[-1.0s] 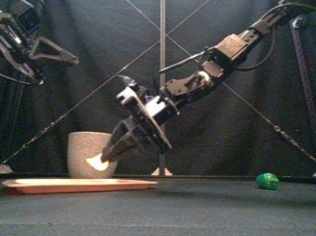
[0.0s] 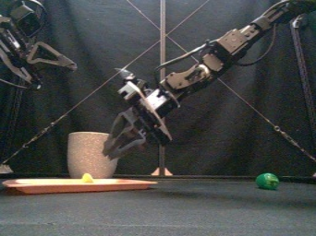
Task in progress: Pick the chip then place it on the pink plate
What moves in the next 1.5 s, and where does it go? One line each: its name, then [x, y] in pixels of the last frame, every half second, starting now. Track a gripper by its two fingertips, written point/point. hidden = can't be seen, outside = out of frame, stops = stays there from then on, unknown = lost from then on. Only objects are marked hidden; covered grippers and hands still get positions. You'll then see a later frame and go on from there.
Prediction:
right gripper: [105, 153]/[110, 158] [154, 101]/[156, 106] [203, 63]/[201, 69] [224, 41]/[221, 47]

